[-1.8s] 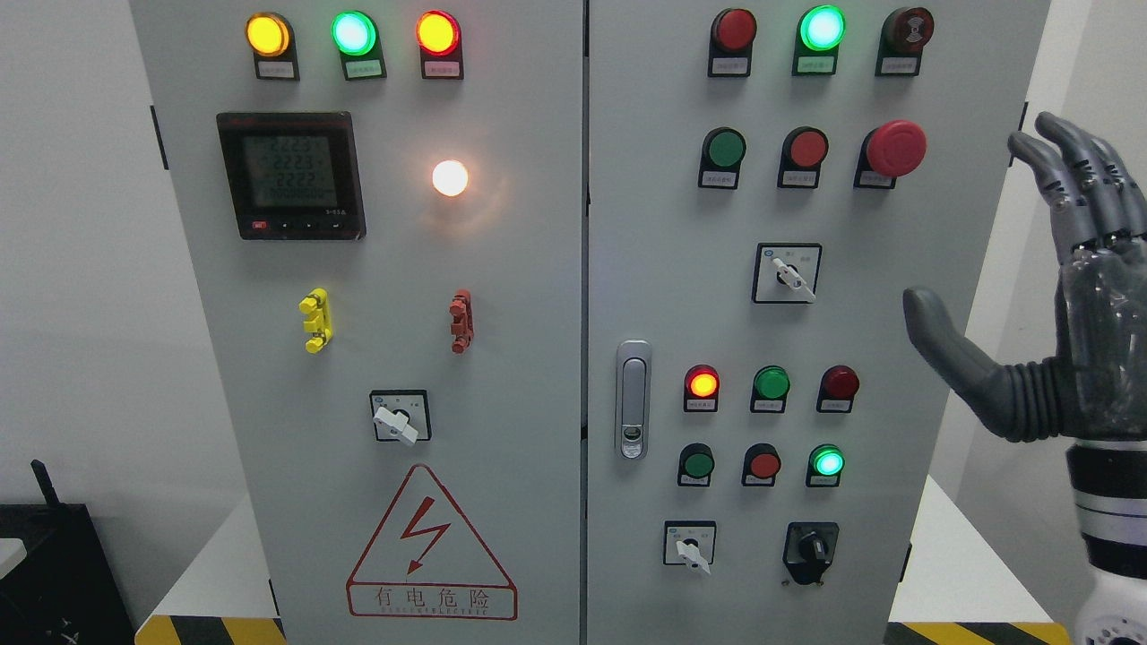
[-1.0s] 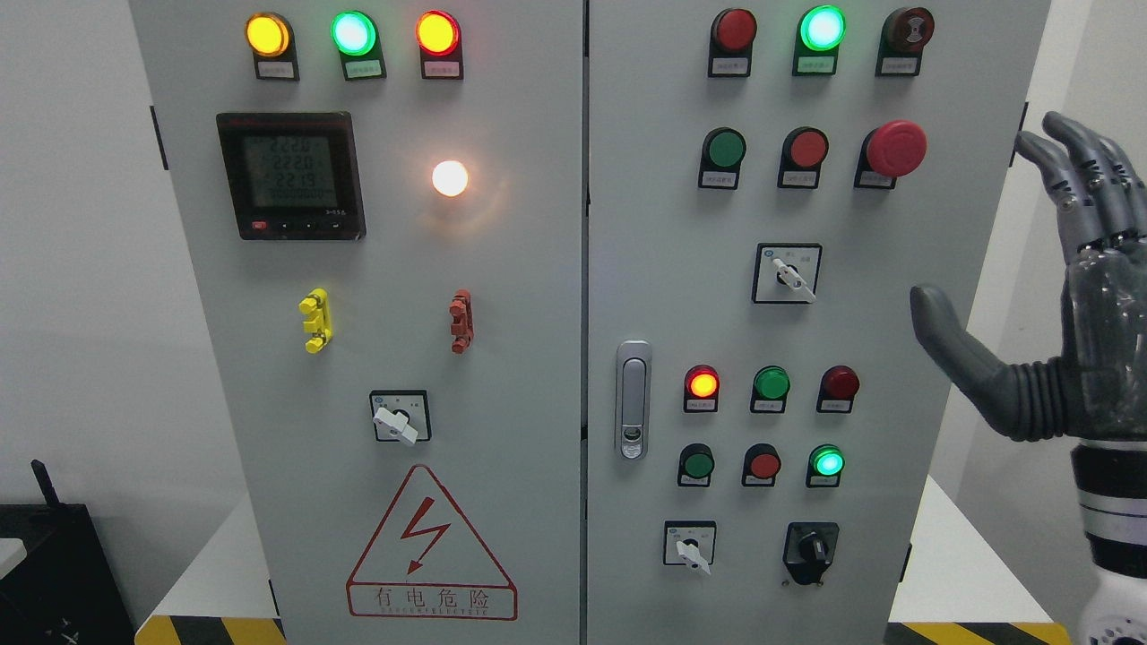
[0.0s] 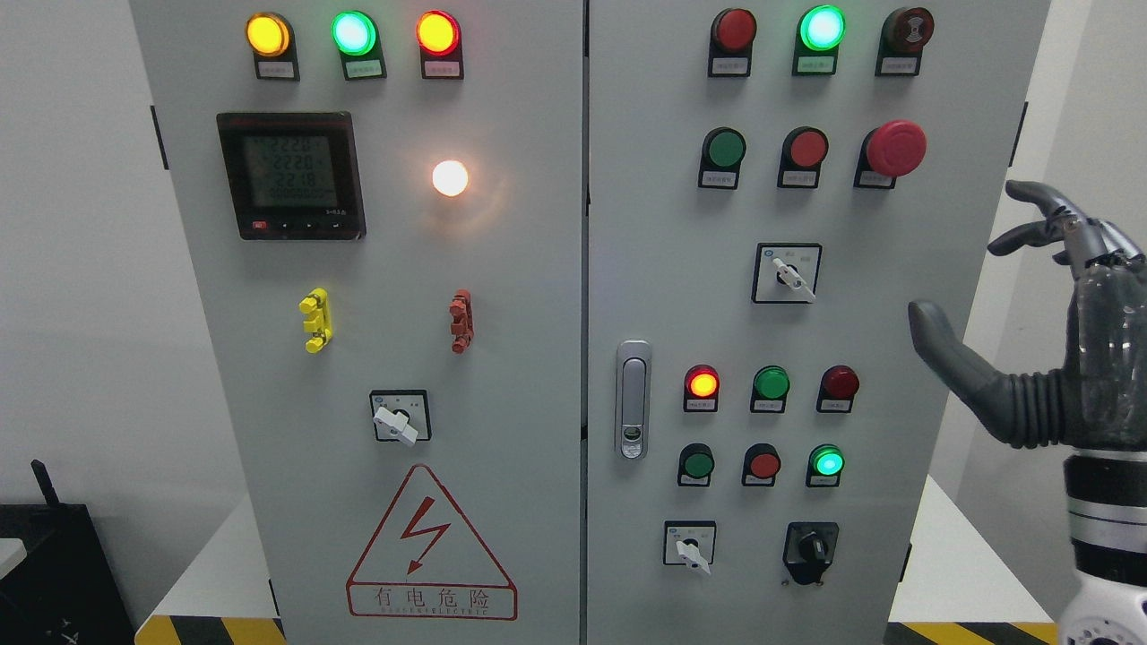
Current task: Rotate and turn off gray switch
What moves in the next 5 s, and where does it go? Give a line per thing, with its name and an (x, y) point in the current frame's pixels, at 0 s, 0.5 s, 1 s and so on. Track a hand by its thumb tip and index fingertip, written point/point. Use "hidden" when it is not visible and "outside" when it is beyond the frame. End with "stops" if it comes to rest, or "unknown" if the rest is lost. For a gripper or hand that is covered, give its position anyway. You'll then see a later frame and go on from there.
gray five-fingered robot hand: (918, 306)/(1007, 186) (878, 319)/(946, 244) (830, 332)/(888, 279) (800, 329)/(858, 283) (791, 316)/(850, 280) (787, 303)/(845, 279) (783, 291)/(840, 279) (782, 289)/(838, 281) (778, 287)/(835, 282) (767, 288)/(825, 284) (757, 289)/(814, 285)

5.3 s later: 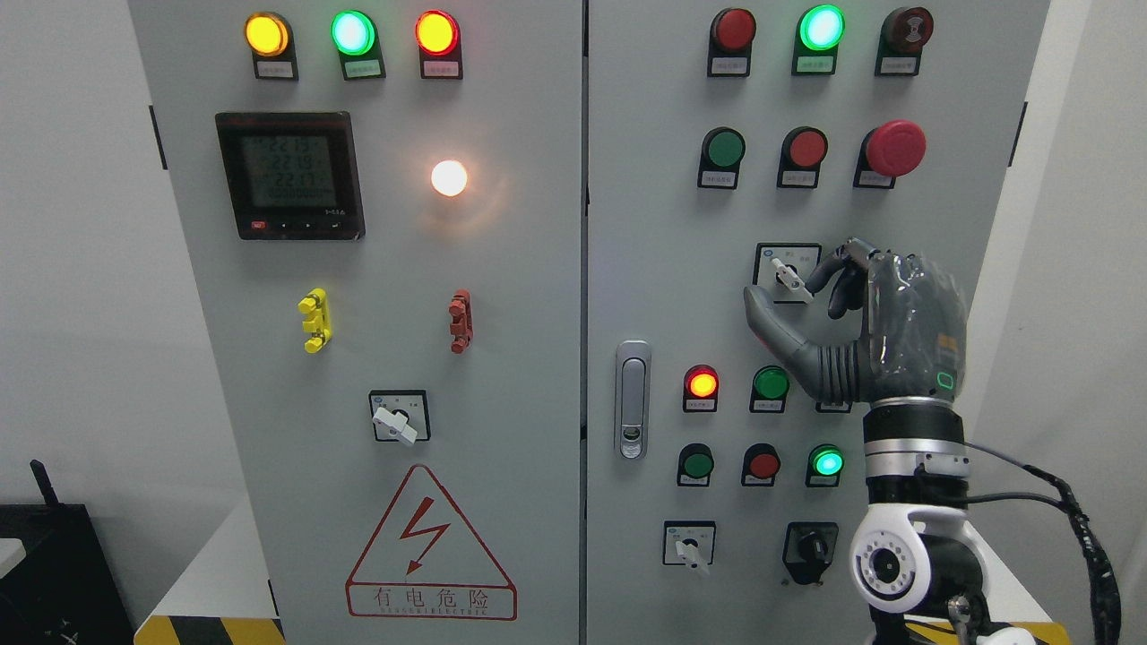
gray five-fingered robot hand: (751, 290)/(808, 287) (754, 283)/(805, 287) (751, 287)/(803, 287) (751, 283)/(801, 286) (751, 279)/(799, 285) (758, 271)/(798, 285) (762, 265)/(798, 285) (769, 262)/(800, 290) stops

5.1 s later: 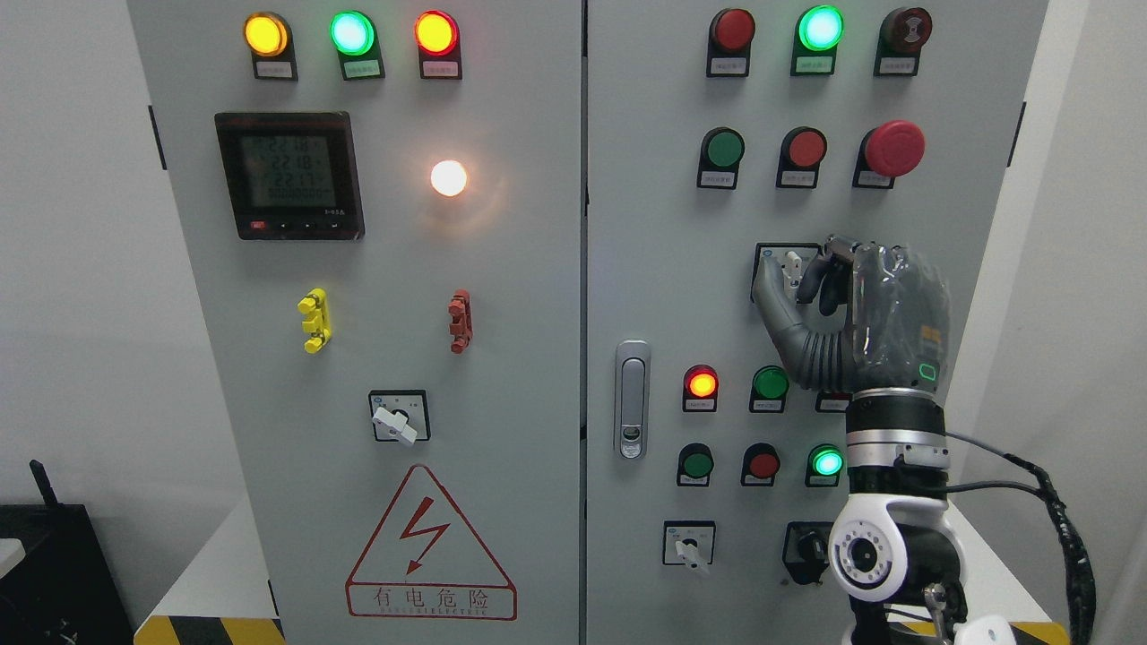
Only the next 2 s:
gray five-fingered robot hand: (767, 258)/(801, 296) (790, 256)/(823, 287) (781, 276)/(819, 283) (760, 348)/(810, 296) (738, 419)/(801, 308)

